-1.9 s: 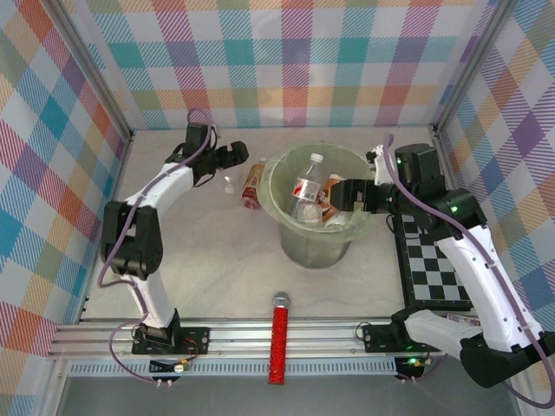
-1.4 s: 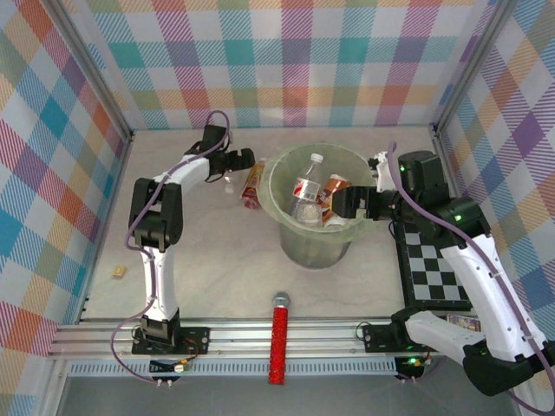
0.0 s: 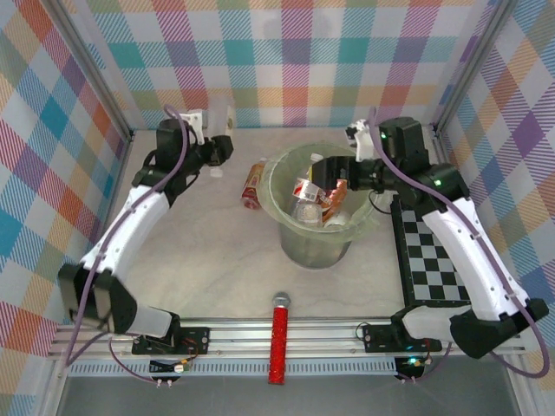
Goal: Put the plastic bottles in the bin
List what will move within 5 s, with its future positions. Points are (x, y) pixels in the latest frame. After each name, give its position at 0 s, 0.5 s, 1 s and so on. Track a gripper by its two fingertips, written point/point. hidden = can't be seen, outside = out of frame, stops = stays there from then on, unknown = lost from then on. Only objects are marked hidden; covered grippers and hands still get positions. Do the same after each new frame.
clear square plastic bottle: (220, 129) (255, 157) (268, 166) (283, 129) (289, 150) (296, 171) (303, 192) (298, 189) (294, 186) (300, 195) (307, 196)
bin with green liner: (317, 204) (317, 204) (318, 204) (318, 204) (318, 205) (317, 206) (317, 207) (317, 208) (318, 209) (319, 210) (327, 211)
clear bottle with red and white label: (307, 185) (307, 185) (307, 185) (307, 185) (309, 189) (310, 192) (312, 195) (312, 193) (312, 192) (313, 197) (321, 196)
robot's left gripper: (214, 143)/(229, 141) (248, 171)/(262, 177) (257, 175)/(270, 183) (243, 169)/(267, 176) (256, 178)/(273, 176) (263, 181)/(275, 179) (265, 181)/(276, 179) (266, 181)/(276, 179) (266, 182)/(276, 179) (269, 183)/(278, 181) (278, 180)/(289, 178)
robot's right gripper: (310, 174)/(334, 172) (266, 154)/(291, 151) (266, 143)/(281, 143) (293, 102)/(308, 102) (320, 118)/(338, 116) (298, 153)/(313, 151) (291, 169)/(307, 167) (299, 157)/(324, 153) (293, 139)/(309, 136) (299, 156)/(311, 154) (316, 152)/(338, 150)

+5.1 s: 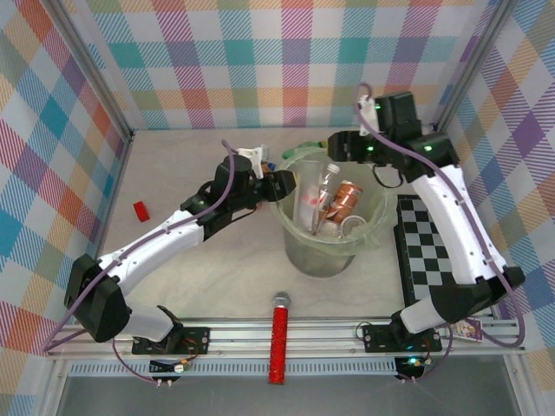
clear square plastic bottle: (308, 196) (340, 197) stops
gold and red labelled bottle: (255, 184) hidden (255, 184) (255, 184) (256, 184) (254, 181) (254, 153) (273, 159) (302, 168) (334, 172) (358, 177)
bin with green liner: (330, 211) (362, 213) stops
clear bottle with red and white label: (323, 196) (357, 198) stops
orange-brown labelled bottle: (343, 203) (375, 207) stops
robot's left gripper: (285, 180)/(296, 178) (317, 179)/(330, 179) (278, 163)/(308, 168) (238, 180)/(265, 178) (240, 193)/(264, 192) (242, 191)/(259, 191) (236, 161)/(254, 161) (270, 181)/(287, 186) (275, 182)/(291, 188) (270, 181)/(296, 191) (279, 188)/(302, 195)
robot's right gripper: (332, 146)/(355, 146) (384, 161)/(408, 169) (379, 161)/(402, 168) (376, 165)/(397, 172) (375, 176)/(396, 183) (371, 175)/(390, 182) (319, 165)/(338, 167) (282, 152)/(308, 154) (282, 148)/(299, 149) (313, 133)/(331, 133) (353, 155)/(374, 154)

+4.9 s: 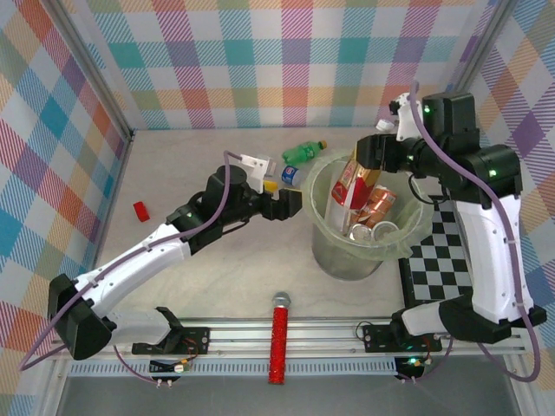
clear square plastic bottle: (341, 197) (340, 197) (339, 197) (339, 197) (339, 197) (338, 196) (338, 196) (314, 199) (282, 205) (250, 211) (237, 213)
gold and red labelled bottle: (359, 175) (352, 186) (355, 193) (364, 196) (369, 198) (366, 197) (368, 197) (343, 198) (309, 198) (273, 197) (258, 196)
bin with green liner: (361, 213) (362, 213) (362, 213) (362, 213) (362, 213) (364, 213) (364, 213) (341, 214) (308, 215) (275, 215) (261, 215)
orange-brown labelled bottle: (376, 207) (377, 207) (377, 207) (377, 207) (377, 207) (377, 207) (378, 207) (355, 206) (321, 202) hidden hidden
robot's left gripper: (277, 186)/(301, 194) (280, 189)/(304, 196) (281, 190)/(305, 197) (280, 188)/(305, 196) (286, 189)/(309, 196) (286, 187)/(310, 194) (282, 186)/(308, 194) (286, 188)/(311, 196) (245, 178)/(273, 180) (180, 200)/(205, 193) (182, 193)/(204, 183)
robot's right gripper: (359, 149)/(380, 148) (342, 170)/(362, 168) (377, 154)/(396, 158) (372, 164)/(397, 178) (378, 168)/(398, 176) (367, 173)/(385, 179) (400, 176)/(433, 188) (382, 187)/(408, 198) (330, 183)/(353, 191) (265, 163)/(287, 168) (298, 121)/(321, 133)

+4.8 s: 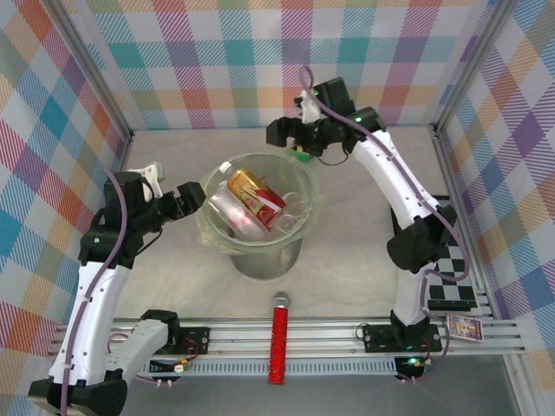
green plastic bottle: (304, 153) (304, 153) (304, 153) (304, 153) (303, 152) (315, 144) (338, 126) (332, 123) (299, 140) (278, 164) (278, 176)
robot's left gripper: (177, 200)/(200, 190) (186, 196)/(208, 185) (194, 202)/(213, 191) (195, 202)/(214, 190) (195, 201)/(214, 189) (196, 201)/(214, 188) (196, 196)/(215, 185) (196, 195)/(215, 186) (199, 193)/(216, 184) stops
robot's right gripper: (268, 140)/(293, 147) (316, 121)/(338, 139) (310, 135)/(327, 156) (301, 139)/(316, 160) (299, 141)/(311, 160) (308, 144)/(317, 158) (333, 118)/(344, 129) (342, 107)/(358, 108) (289, 146)/(302, 133) (264, 177)/(274, 163) (263, 179)/(282, 155)

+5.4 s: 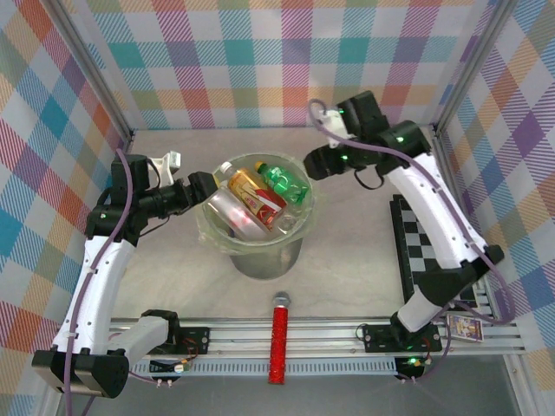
clear square plastic bottle: (237, 214) (237, 214) (217, 205) (213, 203) (216, 203) (217, 203) (217, 203) (217, 202) (218, 201) (220, 199) (230, 193)
gold and red labelled bottle: (258, 197) (258, 197) (233, 185) (225, 179) (228, 179) (228, 179) (228, 179) (229, 179) (230, 178) (233, 176) (243, 172)
green plastic bottle: (282, 182) (279, 181) (250, 165) (242, 159) (244, 159) (245, 159) (245, 159) (245, 159) (248, 159) (252, 159) (266, 159)
Pepsi bottle with blue cap: hidden hidden hidden (290, 175) (290, 175) (290, 175) (289, 175) (296, 168) (314, 149) (323, 139) (293, 161)
bin with green liner: (260, 215) (259, 215) (239, 205) (233, 198) (235, 198) (236, 198) (236, 198) (236, 198) (236, 197) (239, 196) (249, 194)
robot's left gripper: (202, 194)/(218, 184) (204, 192)/(219, 181) (186, 190)/(203, 176) (176, 191)/(193, 175) (179, 191)/(195, 176) (179, 191)/(196, 176) (179, 191)/(196, 176) (180, 191)/(197, 176) (181, 191)/(198, 177) (187, 186)/(203, 172) (208, 172)/(225, 160)
robot's right gripper: (308, 168)/(329, 158) (302, 195)/(315, 194) (274, 177)/(284, 177) (271, 155)/(292, 148) (305, 160)/(326, 148) (281, 168)/(300, 157) (280, 178)/(295, 170) (284, 185)/(297, 178) (291, 183)/(303, 178) (325, 144)/(336, 136) (292, 178)/(294, 159)

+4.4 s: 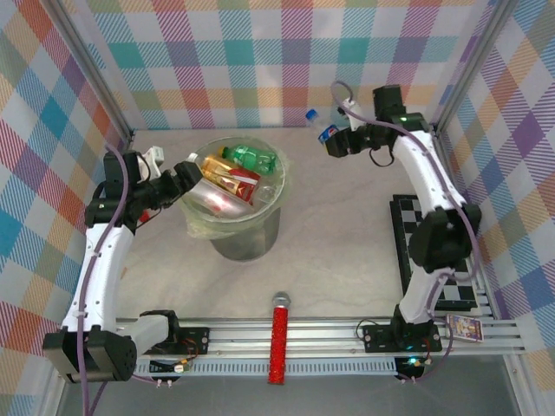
clear square plastic bottle: (219, 200) (228, 194) (238, 188) (236, 187) (235, 186) (234, 186) (233, 185) stops
gold and red labelled bottle: (231, 177) (241, 172) (251, 168) stops
green plastic bottle: (250, 159) (263, 159) (277, 159) stops
Pepsi bottle with blue cap: (329, 134) (299, 157) (269, 179) (264, 193) (263, 198) (261, 197) (256, 197) stops
bin with green liner: (237, 197) (247, 194) (257, 192) stops
robot's left gripper: (186, 187)/(202, 174) (206, 173)/(222, 161) (212, 170)/(228, 158) (205, 164)/(225, 152) (203, 169)/(224, 157) (206, 182)/(225, 169) (205, 181)/(224, 168) (200, 174)/(221, 162) (178, 167)/(207, 156) (142, 202)/(174, 189) (154, 216)/(184, 206)
robot's right gripper: (325, 148)/(337, 142) (299, 170)/(302, 152) (275, 193)/(273, 175) (272, 206)/(269, 174) (263, 191)/(264, 166) (266, 199)/(268, 179) (262, 204)/(262, 185) (261, 195)/(263, 164) (284, 171)/(298, 142) (348, 180)/(375, 174) (347, 212)/(376, 208)

